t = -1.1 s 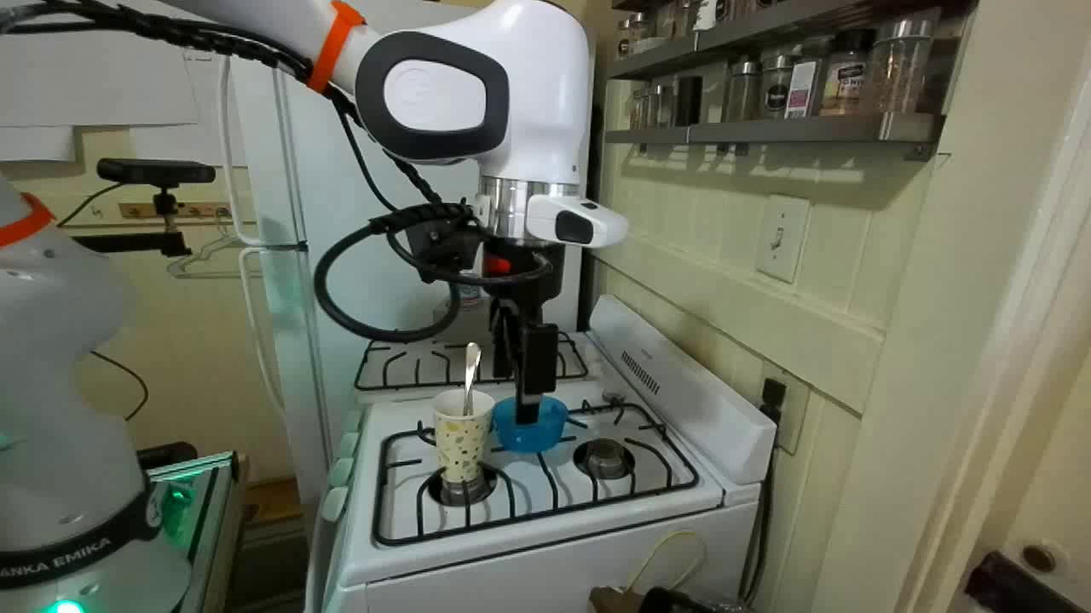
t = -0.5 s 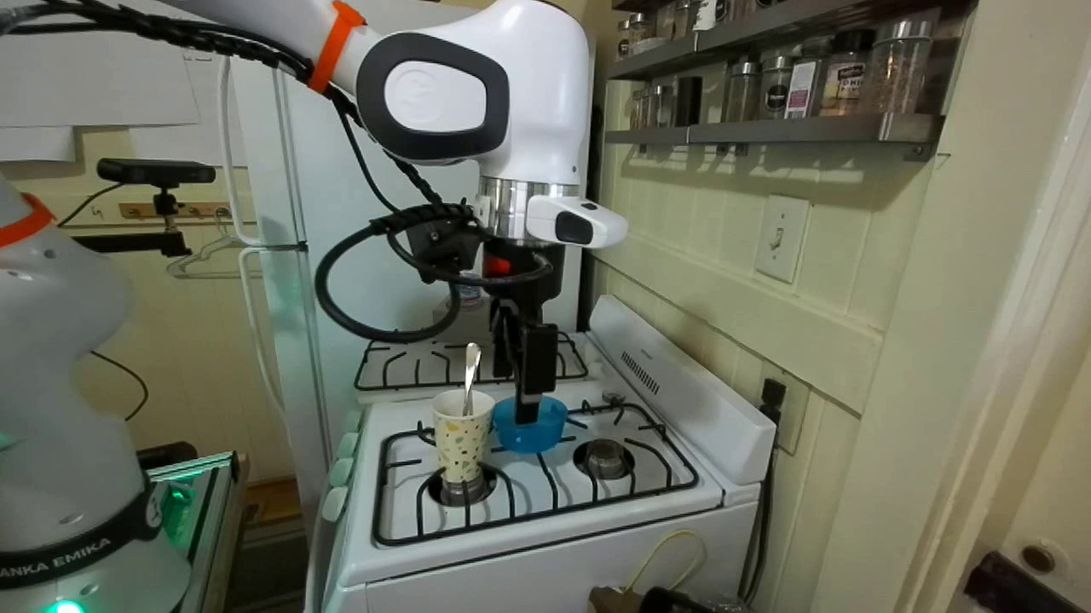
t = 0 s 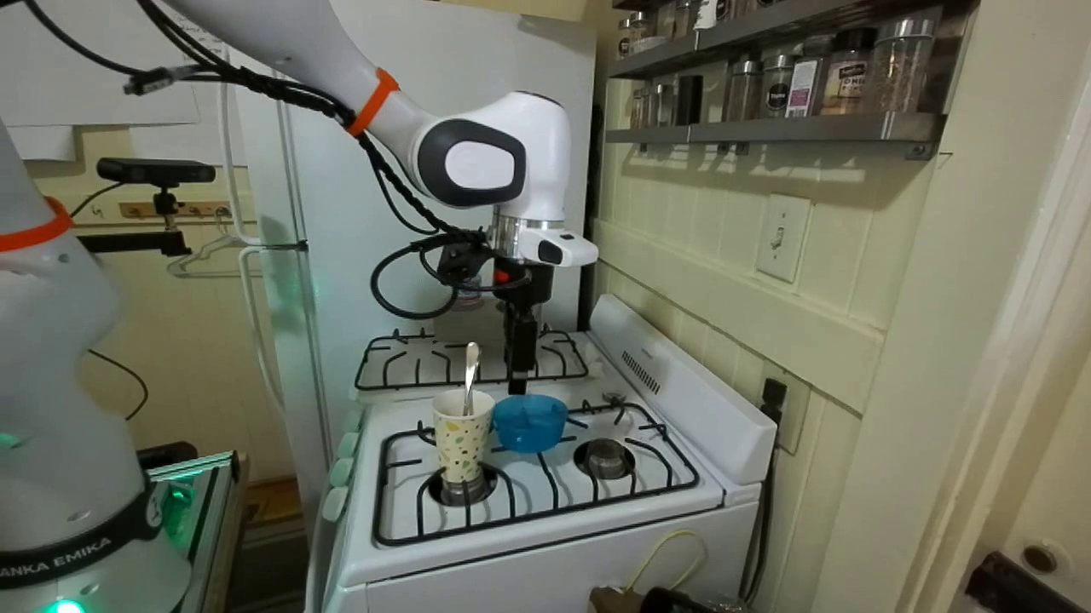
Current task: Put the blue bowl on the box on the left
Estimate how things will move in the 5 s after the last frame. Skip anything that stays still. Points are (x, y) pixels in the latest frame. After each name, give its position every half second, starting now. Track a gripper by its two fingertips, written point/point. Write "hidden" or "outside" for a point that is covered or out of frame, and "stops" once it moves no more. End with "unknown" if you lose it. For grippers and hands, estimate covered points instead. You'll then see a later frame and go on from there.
blue bowl: (530, 424) (530, 424) (530, 424) (545, 425) (571, 371) (543, 256) (521, 248) (511, 267) (508, 278) stops
gripper: (517, 394)/(511, 366) (522, 441)/(527, 413) (535, 451)/(538, 427) (543, 457)/(544, 449) (571, 412)/(570, 411) (560, 268)/(559, 267) (531, 262)/(530, 261) (523, 279)/(522, 278) (527, 297)/(526, 296) (517, 292)/(517, 291) (511, 301)/(511, 300)

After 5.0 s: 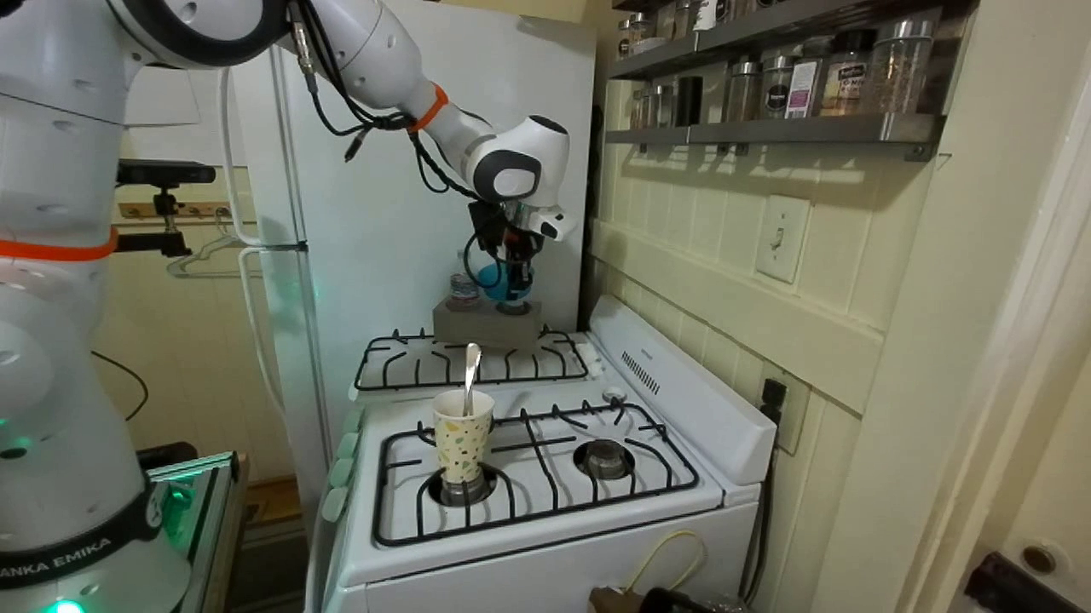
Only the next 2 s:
gripper: (511, 301)/(511, 300) (507, 303)/(507, 302) (506, 305)/(506, 304) (506, 311)/(502, 298) (518, 287)/(508, 265)

